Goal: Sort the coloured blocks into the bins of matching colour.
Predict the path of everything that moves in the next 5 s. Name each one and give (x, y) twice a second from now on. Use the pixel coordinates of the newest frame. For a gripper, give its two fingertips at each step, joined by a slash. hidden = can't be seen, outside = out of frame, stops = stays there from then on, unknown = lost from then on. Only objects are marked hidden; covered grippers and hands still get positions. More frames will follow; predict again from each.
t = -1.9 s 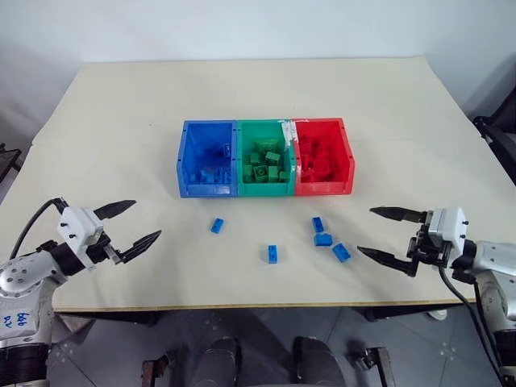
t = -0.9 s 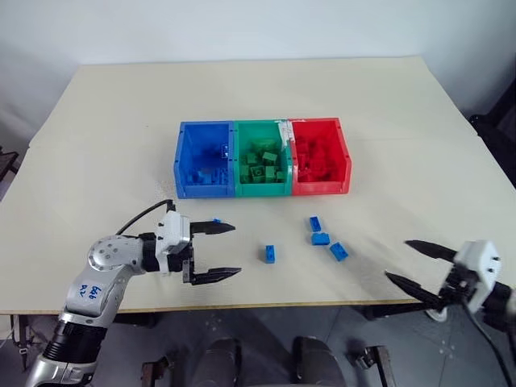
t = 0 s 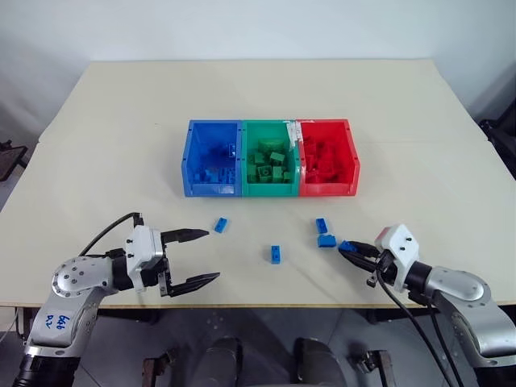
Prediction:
blue toy brick: (347, 248) (316, 176) (272, 176) (228, 176) (193, 176) (198, 175) (205, 174) (201, 175) (196, 175) (192, 176) (191, 176)
blue toy brick: (327, 241) (318, 239) (316, 238) (314, 238) (312, 238) (316, 239) (321, 239) (312, 243) (244, 187) (204, 165) (201, 163)
blue toy brick: (321, 226) (313, 223) (311, 223) (308, 223) (306, 223) (311, 223) (315, 224) (312, 223) (309, 223) (306, 223) (305, 223)
blue toy brick: (275, 255) (268, 254) (266, 255) (264, 255) (262, 256) (266, 255) (270, 255) (267, 255) (264, 255) stops
blue toy brick: (220, 225) (212, 227) (209, 227) (207, 228) (205, 229) (210, 228) (214, 226) (211, 227) (207, 228) (204, 229) (203, 230)
left gripper: (210, 232)/(220, 273) (189, 216)/(209, 249) (195, 216)/(214, 249) (201, 216)/(220, 249) (210, 213)/(226, 246) (198, 220)/(214, 252) (186, 223)/(203, 256) (186, 220)/(205, 254) (158, 224)/(185, 249) (146, 224)/(177, 246) (163, 218)/(190, 243)
right gripper: (347, 242)/(338, 249) (320, 169)/(306, 181) (313, 171)/(298, 191) (307, 172)/(291, 200) (327, 191)/(310, 227) (326, 211)/(317, 246) (322, 232)/(321, 265) (313, 238)/(311, 254) (248, 182)/(244, 195) (208, 160)/(199, 167) (248, 174)/(234, 187)

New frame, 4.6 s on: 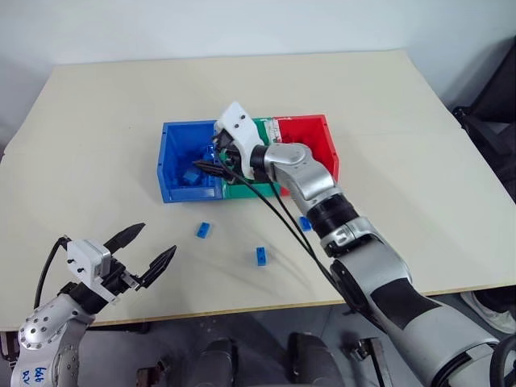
blue toy brick: (191, 176) (191, 176) (191, 176) (200, 175) (198, 175) (189, 177) (190, 177) (190, 178) (189, 178) (199, 177) (204, 176)
blue toy brick: (198, 164) (202, 163) (206, 162) (217, 160) (214, 160) (206, 161) (207, 161) (206, 161) (206, 161) (215, 160) (220, 159)
blue toy brick: (305, 223) (305, 223) (305, 222) (311, 223) (307, 222) (226, 169) (199, 169) (195, 171) (191, 173) (200, 171) (205, 170)
left gripper: (145, 223)/(177, 245) (168, 217)/(193, 243) (190, 211)/(210, 240) (193, 212)/(211, 244) (192, 213)/(211, 244) (159, 220)/(186, 244) (150, 223)/(177, 248) (150, 223)/(172, 251) (149, 223)/(167, 254) (207, 233)/(217, 264) (259, 241)/(267, 266)
right gripper: (202, 158)/(192, 163) (259, 178)/(245, 193) (316, 198)/(298, 223) (323, 203)/(302, 226) (311, 219)/(303, 227) (230, 167)/(223, 177) (245, 182)/(238, 201) (290, 204)/(283, 234) (335, 227)/(329, 267) (343, 227)/(336, 268) (349, 230)/(340, 272)

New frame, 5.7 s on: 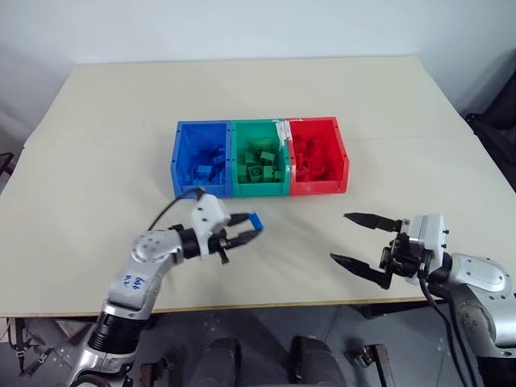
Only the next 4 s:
blue toy brick: (256, 222) (217, 156) (216, 154) (216, 161) (217, 164) (218, 164) hidden hidden (212, 165)
blue toy brick: hidden (213, 226) (212, 227) (213, 227) (213, 226) (214, 226) (211, 204) (208, 175) (204, 160)
left gripper: (252, 215)/(261, 230) (208, 146)/(225, 159) (184, 166)/(204, 184) (155, 207)/(178, 231) (181, 227)/(202, 252) (203, 220)/(223, 230) (206, 196)/(221, 205) (207, 162)/(223, 174) (199, 150)/(220, 164)
right gripper: (343, 215)/(330, 254) (338, 183)/(316, 218) (329, 191)/(312, 229) (317, 209)/(310, 251) (322, 217)/(317, 259) (331, 217)/(324, 258) (341, 205)/(327, 243) (353, 190)/(330, 225) (360, 182)/(331, 214)

